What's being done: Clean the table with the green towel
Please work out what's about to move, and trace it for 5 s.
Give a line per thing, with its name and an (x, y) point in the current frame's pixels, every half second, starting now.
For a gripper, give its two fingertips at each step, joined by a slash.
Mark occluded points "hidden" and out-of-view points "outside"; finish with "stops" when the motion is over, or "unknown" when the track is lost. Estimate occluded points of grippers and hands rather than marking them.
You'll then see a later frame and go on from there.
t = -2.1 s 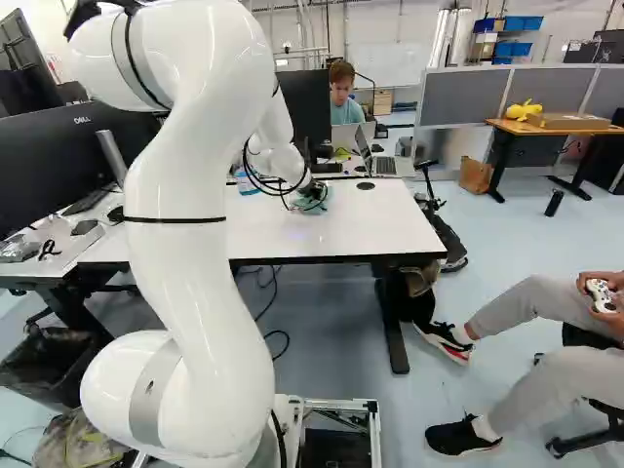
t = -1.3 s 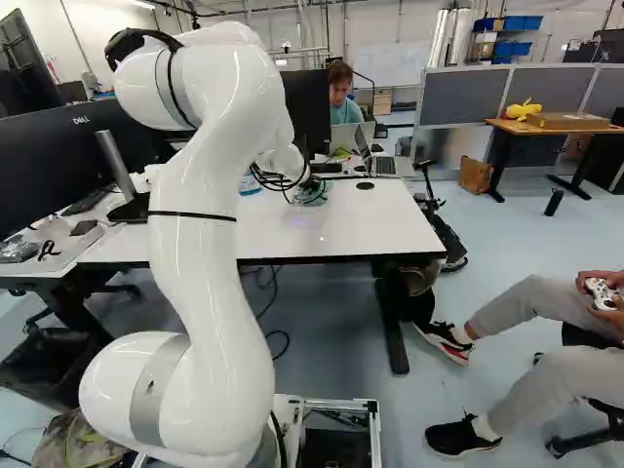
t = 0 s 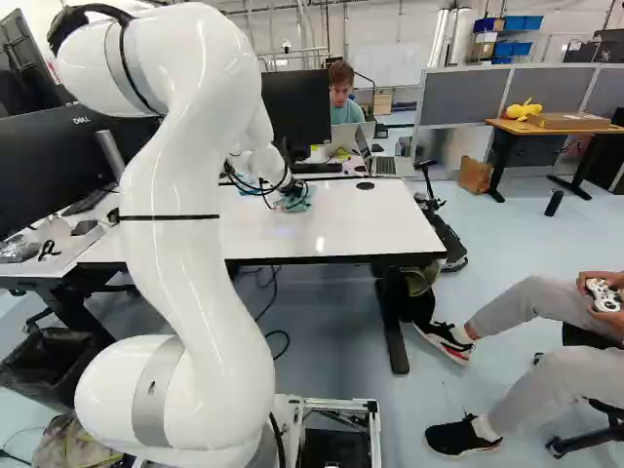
green towel: (295, 198) (301, 200) (309, 194) (305, 192) (297, 194) (298, 199) (303, 202) (304, 202) (294, 206) (286, 209) (285, 209)
robot's right gripper: (297, 198)/(302, 199) (306, 199)/(311, 200) (313, 194)/(318, 195) (309, 191)/(313, 191) (302, 194)/(306, 195) (302, 199)/(307, 200) (311, 203)/(316, 203) (307, 197)/(312, 198) (294, 199)/(299, 199) (287, 205)/(293, 205) (286, 207)/(292, 207)

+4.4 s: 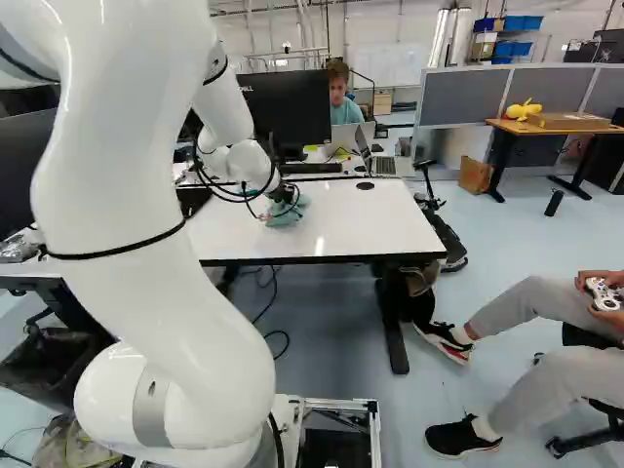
green towel: (287, 209) (286, 209) (284, 209) (281, 212) (274, 218) (270, 224) stops
robot's right gripper: (288, 203)/(294, 204) (286, 207)/(292, 207) (286, 206)/(292, 207) (282, 204)/(288, 204) (273, 210)/(279, 211) (269, 214)/(277, 215) (253, 212)/(291, 215) (253, 212)/(292, 215) (261, 211)/(300, 215) (270, 211)/(309, 216) (271, 212)/(310, 217)

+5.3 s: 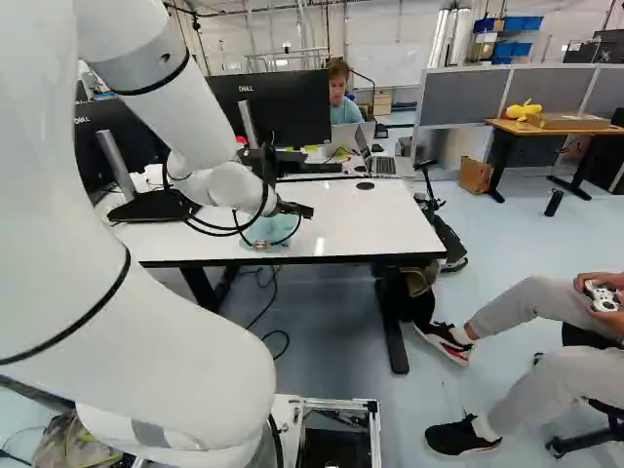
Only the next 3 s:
robot's right gripper: (272, 213)/(311, 217) (272, 216)/(312, 219) (271, 220)/(312, 221) (268, 222)/(311, 223) stops

